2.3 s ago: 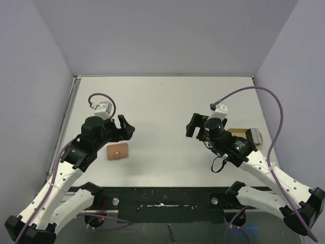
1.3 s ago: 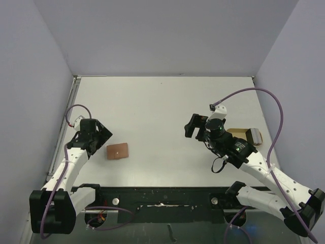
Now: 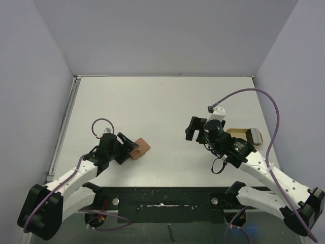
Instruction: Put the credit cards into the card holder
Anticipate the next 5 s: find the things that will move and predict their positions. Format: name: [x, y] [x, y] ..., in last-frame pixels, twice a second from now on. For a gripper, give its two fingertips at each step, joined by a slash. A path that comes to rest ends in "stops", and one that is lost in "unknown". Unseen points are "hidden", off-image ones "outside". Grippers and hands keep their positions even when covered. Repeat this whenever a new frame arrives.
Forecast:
brown leather card holder: [139, 149] [144, 144] [144, 144] [145, 144] [148, 143] [149, 144] [148, 144] [149, 144] [149, 144] [151, 146] [152, 147]
robot's left gripper: [131, 154]/[138, 146] [141, 146]/[150, 140] [126, 141]/[135, 137] [134, 146]/[140, 143] [144, 150]/[147, 148] [121, 128]/[132, 124] [96, 128]/[110, 124] [96, 129]/[110, 125] [101, 130]/[113, 127] [122, 148]/[131, 144] [135, 147]/[143, 143]
robot's right gripper: [187, 130]/[204, 132] [187, 130]/[204, 133] [183, 133]/[200, 135] [176, 136]/[191, 137] [166, 134]/[174, 134] [151, 135]/[157, 134] [148, 138]/[153, 137] [149, 141]/[153, 140] [150, 140]/[150, 140] [155, 144]/[155, 144] [159, 142]/[159, 142]

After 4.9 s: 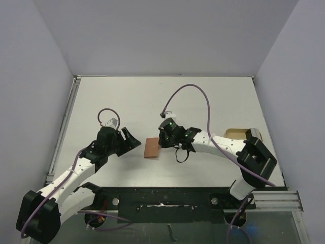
brown leather card holder: [152, 147] [150, 146] [150, 147] [155, 149] [160, 150] stops
robot's left gripper: [132, 147]/[140, 143] [137, 149]/[145, 145] [133, 148]/[141, 144] [134, 150]/[142, 146] [140, 148]/[148, 144] [149, 147]/[153, 144] [147, 145]/[152, 142] [152, 144]/[157, 142] [146, 145]/[151, 142] [142, 148]/[149, 144] [149, 149]/[153, 146]
robot's right gripper: [160, 143]/[160, 143] [156, 139]/[156, 139] [167, 141]/[167, 141] [175, 145]/[175, 145] [180, 149]/[180, 149] [180, 149]/[180, 149] [181, 150]/[181, 150] [176, 143]/[180, 144] [165, 144]/[167, 144] [168, 149]/[169, 149] [168, 149]/[169, 149]

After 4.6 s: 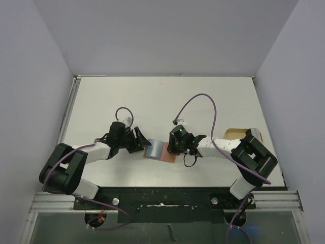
robot's left gripper: [145, 148]/[151, 145] [151, 148]/[154, 145] [153, 148]/[154, 147] [154, 148]/[154, 147] [155, 149]/[155, 148] [155, 147]/[156, 147] [156, 147]/[156, 147] [153, 145]/[153, 145] [151, 146]/[151, 146] [147, 150]/[149, 149] [148, 149]/[148, 149]
robot's right gripper: [168, 149]/[169, 149] [168, 149]/[169, 149] [168, 149]/[169, 149] [168, 149]/[169, 149] [168, 149]/[169, 149] [168, 149]/[169, 149] [168, 149]/[169, 149] [162, 146]/[172, 146] [162, 145]/[170, 145] [171, 152]/[175, 152] [166, 150]/[170, 150]

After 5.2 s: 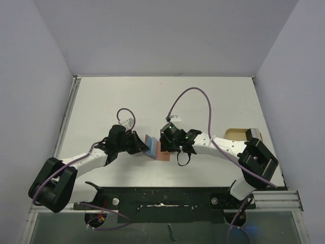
robot's right gripper: [162, 147]/[170, 147] [152, 140]/[163, 140] [162, 147]/[168, 147] [167, 150]/[171, 150] [168, 150]/[171, 150] [168, 145]/[175, 144] [199, 123]/[208, 122] [233, 124]/[243, 125] [242, 133]/[251, 134] [248, 139]/[255, 139] [252, 137]/[255, 137]

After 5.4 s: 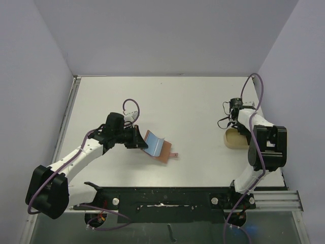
brown leather card holder: [157, 147] [158, 147] [158, 147] [159, 147] [159, 147] [160, 147] [164, 146] [171, 149] stops
black credit card: hidden hidden hidden hidden hidden [219, 124] [196, 125] [181, 130] [177, 133] [176, 145] [179, 151]
robot's left gripper: [148, 146]/[148, 146] [149, 146]/[149, 146] [149, 146]/[149, 146] [150, 147]/[150, 147] [150, 147]/[150, 147] [150, 146]/[150, 146] [155, 144]/[155, 144] [165, 149]/[165, 149] [164, 151]/[164, 151] stops
robot's right gripper: [253, 137]/[254, 137] [248, 135]/[257, 135] [252, 136]/[257, 135] [254, 134]/[256, 134] [244, 130]/[244, 130] [228, 119]/[228, 119] [193, 120]/[193, 120] [183, 128]/[183, 128] [179, 130]/[179, 130] [177, 141]/[177, 141] [181, 146]/[181, 146]

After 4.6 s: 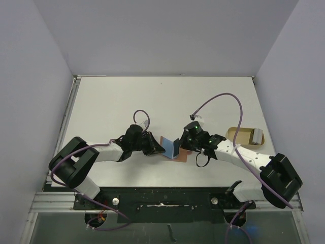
robot's left gripper: [165, 150]/[165, 150] [163, 152]/[163, 152] [162, 154]/[163, 153] [158, 152]/[160, 151] [156, 152]/[156, 152] [156, 153]/[156, 153] stops
robot's right gripper: [178, 144]/[178, 144] [182, 148]/[182, 148] [182, 149]/[182, 149] [183, 148]/[183, 148] [183, 149]/[183, 149] [179, 146]/[179, 146] stops

